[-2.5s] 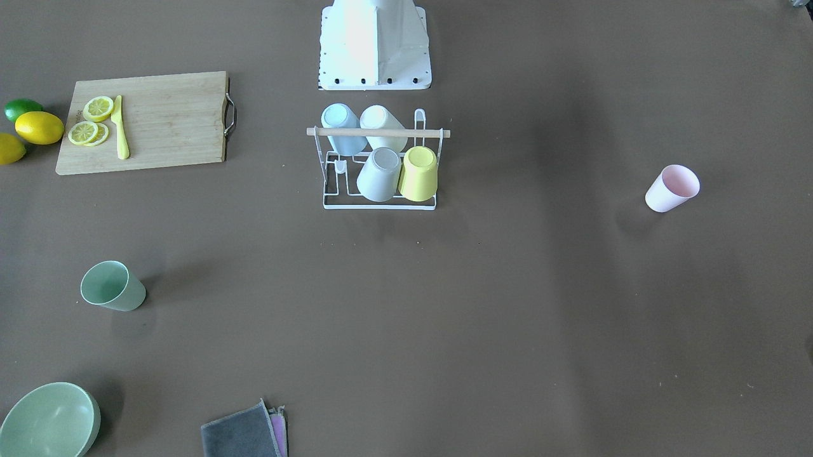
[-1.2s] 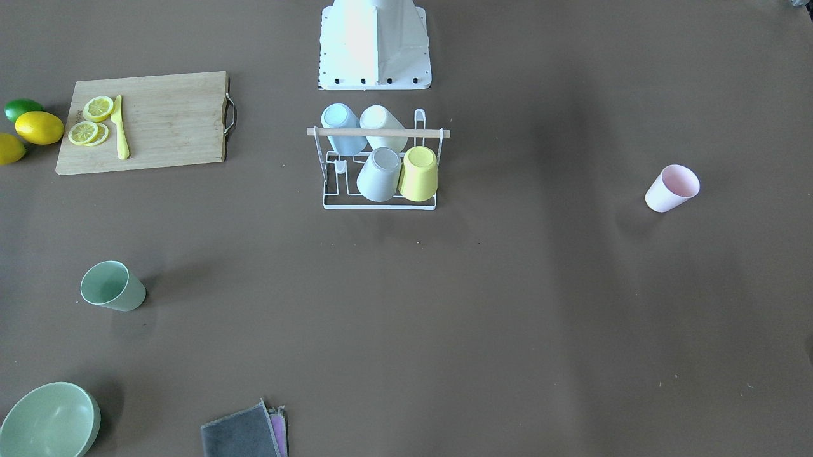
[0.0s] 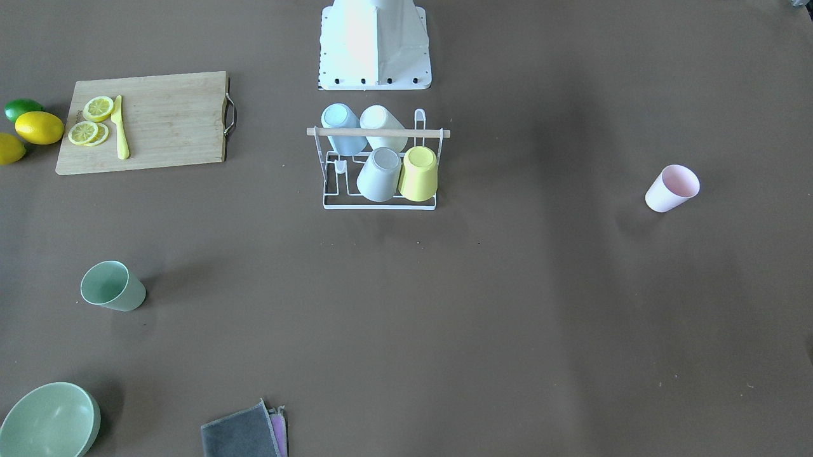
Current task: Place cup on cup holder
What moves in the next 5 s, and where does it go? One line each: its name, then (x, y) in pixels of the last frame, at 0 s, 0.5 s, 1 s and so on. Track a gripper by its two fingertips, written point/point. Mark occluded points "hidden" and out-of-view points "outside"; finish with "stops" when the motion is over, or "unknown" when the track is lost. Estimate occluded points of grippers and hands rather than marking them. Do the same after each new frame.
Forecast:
robot's left gripper: outside outside outside outside outside outside outside/(784, 189) (792, 200)/(733, 190) (761, 216)/(710, 207) (739, 232)/(691, 224) (716, 231)/(669, 224)
robot's right gripper: outside outside (45, 233)/outside (111, 249)/(50, 267) (142, 276)/(85, 304) (156, 278)/(110, 315) (162, 266)/(131, 308) (161, 256)/(140, 300) (150, 259)/(135, 304) (134, 269)/(122, 316) (123, 272)/(111, 318)

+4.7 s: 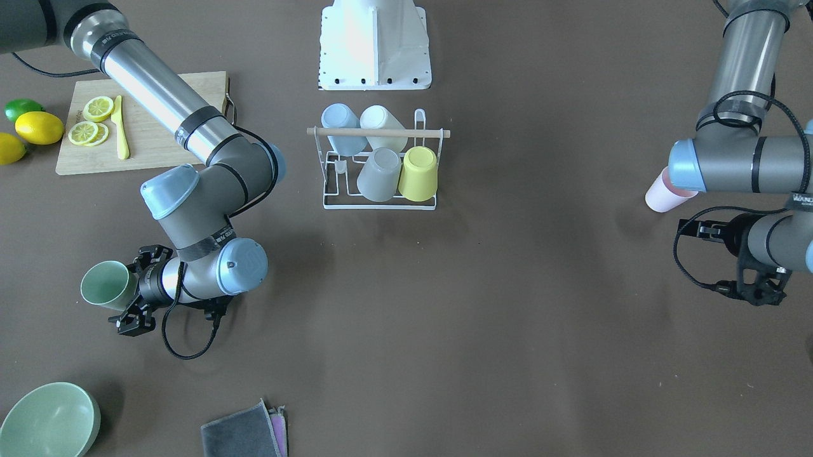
green cup: (113, 286) (110, 285) (107, 285) (103, 285) (98, 289) (94, 292) (96, 290) (96, 290) (90, 291) (81, 284) (69, 270)
robot's left gripper: (731, 234)/(683, 227) (709, 230)/(664, 222) (699, 222)/(655, 215) (693, 218)/(651, 213) (691, 215)/(649, 211) (689, 208)/(648, 204) (685, 204)/(645, 199) (686, 202)/(646, 196) (678, 200)/(638, 195) (677, 198)/(637, 193) (672, 194)/(640, 190)
robot's right gripper: (128, 271)/(116, 318) (122, 271)/(109, 318) (118, 271)/(105, 317) (115, 272)/(102, 318) (109, 274)/(96, 319) (106, 280)/(96, 314) (110, 280)/(100, 315) (118, 280)/(103, 316) (114, 280)/(92, 317) (106, 273)/(84, 311) (93, 272)/(69, 310)

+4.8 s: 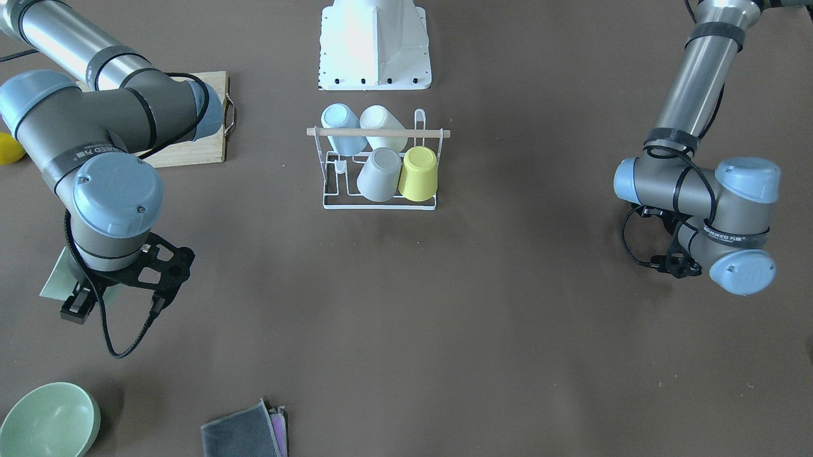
green cup: (76, 279) (58, 255) (40, 231) (48, 207) (93, 185) (130, 154) (163, 116) (241, 111) (278, 141) (305, 170) (320, 167)
pink cup: hidden hidden (696, 171) (707, 159) (720, 165) (731, 183) (729, 223) (694, 244) (656, 222) (608, 187) (522, 135)
robot's left gripper: (676, 196)/(638, 192) (674, 187)/(644, 185) (686, 185)/(654, 181) (711, 175)/(676, 168) (719, 165)/(684, 156) (747, 204)/(709, 190) (746, 244)/(702, 230) (703, 271)/(660, 256) (686, 261)/(644, 241) (612, 217)/(577, 191) (522, 162)/(494, 130)
robot's right gripper: (107, 274)/(85, 311) (65, 240)/(36, 275) (72, 220)/(39, 252) (104, 211)/(74, 243) (135, 199)/(109, 233) (172, 151)/(144, 187) (199, 116)/(166, 155) (285, 114)/(250, 153) (332, 134)/(296, 169) (341, 183)/(306, 212) (357, 185)/(323, 209)

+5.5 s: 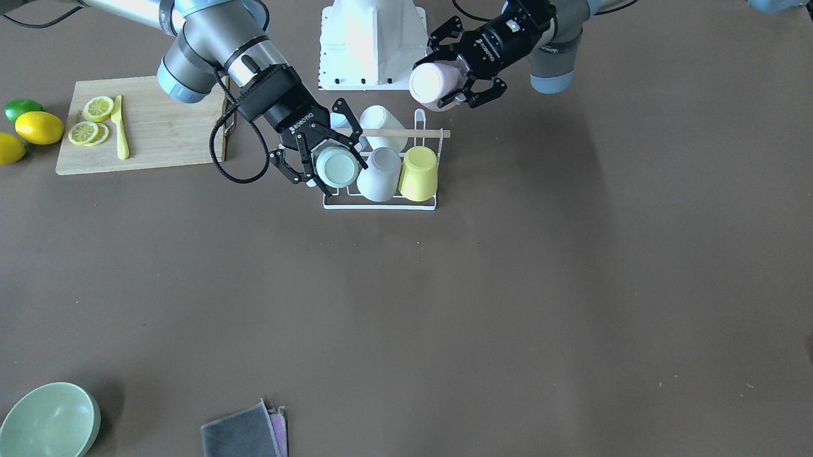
green cup: (335, 165) (338, 156) (342, 147) (344, 146) (347, 153) (349, 157) (350, 157) (352, 156) (347, 162) (342, 168) (342, 169)
pink cup: (437, 84) (428, 70) (420, 56) (416, 55) (417, 66) (418, 76) (420, 82) (422, 89) (422, 93) (423, 96) (424, 100)
robot's left gripper: (436, 105)/(413, 73) (408, 66)/(389, 34) (412, 61)/(393, 31) (409, 72)/(390, 43) (412, 85)/(392, 57) (419, 94)/(398, 66) (420, 103)/(399, 77) (422, 106)/(400, 79) (420, 107)/(398, 80) (423, 113)/(400, 86) (424, 118)/(401, 92)
robot's right gripper: (367, 174)/(334, 199) (381, 148)/(351, 176) (383, 128)/(358, 159) (369, 161)/(341, 190) (376, 160)/(348, 189) (379, 165)/(353, 193) (380, 165)/(354, 192) (380, 161)/(355, 188) (380, 159)/(354, 188) (382, 151)/(348, 189) (383, 151)/(349, 188)

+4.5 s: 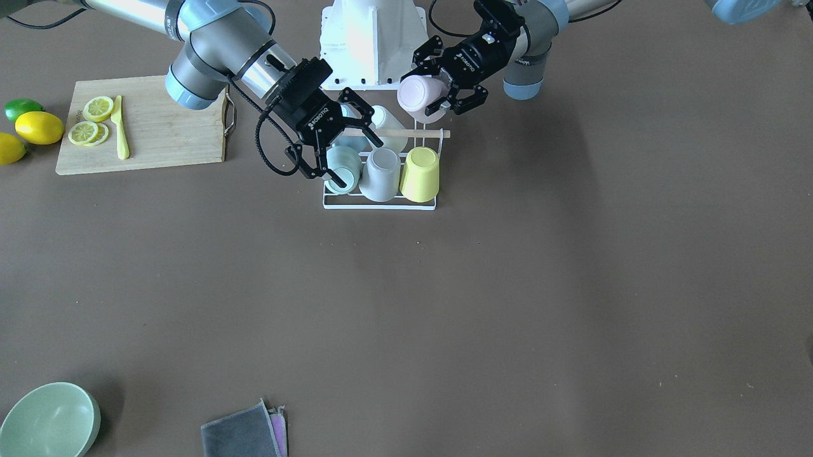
pink cup: (423, 96) (424, 101) (425, 105) (426, 115) (427, 127) stops
robot's left gripper: (423, 113)/(400, 87) (424, 118)/(402, 93) (425, 122)/(403, 97) (427, 127)/(405, 102) (443, 130)/(410, 96) (469, 120)/(430, 85) (566, 199)/(510, 171) (694, 258)/(631, 239) (747, 266)/(684, 256) outside/(762, 230) outside
robot's right gripper: (383, 151)/(348, 189) (383, 151)/(349, 188) (378, 145)/(342, 183) (293, 130)/(244, 165) (114, 171)/(52, 185) (47, 178)/outside outside outside outside outside outside

